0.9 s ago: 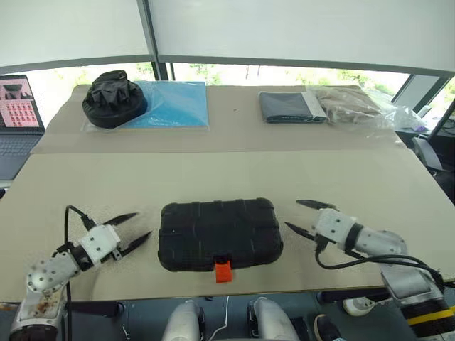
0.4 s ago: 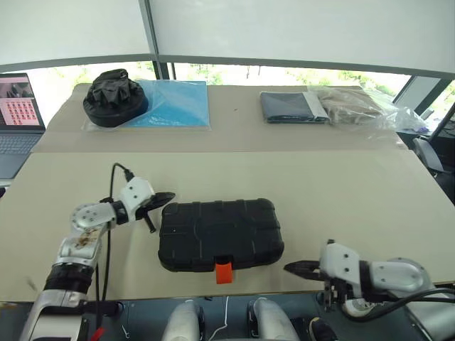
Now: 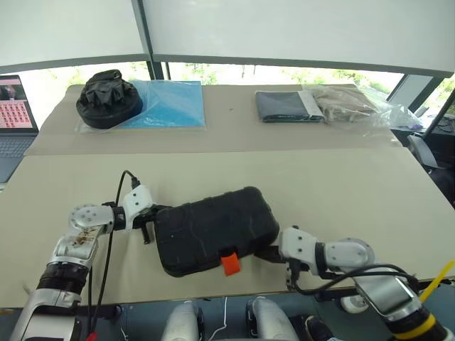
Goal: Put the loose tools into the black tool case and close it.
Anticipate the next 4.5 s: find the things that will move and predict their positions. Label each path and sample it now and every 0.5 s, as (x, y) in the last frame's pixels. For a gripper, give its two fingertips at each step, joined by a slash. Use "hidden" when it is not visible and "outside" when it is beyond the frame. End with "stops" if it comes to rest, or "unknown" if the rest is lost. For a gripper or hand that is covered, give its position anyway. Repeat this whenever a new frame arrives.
black tool case with orange latch: (215, 232) (207, 218) (207, 218) (207, 218) (207, 218) (206, 217) (206, 216) (204, 216) stops
left gripper: (173, 207)/(171, 210) (158, 215)/(157, 217) (196, 201)/(195, 203) (211, 199)/(211, 201) (212, 200)/(211, 202) (211, 199)/(211, 202) (211, 199)/(210, 201) (209, 199)/(209, 201) (207, 199)/(207, 201) (137, 206)/(153, 227)
right gripper: (252, 251)/(252, 254) (247, 217)/(247, 220) (252, 248)/(252, 250) (245, 246)/(245, 248) (239, 241)/(239, 243) (237, 239)/(237, 241) (236, 238)/(236, 240) (233, 235)/(233, 237) (231, 232)/(231, 234) (275, 207)/(267, 234)

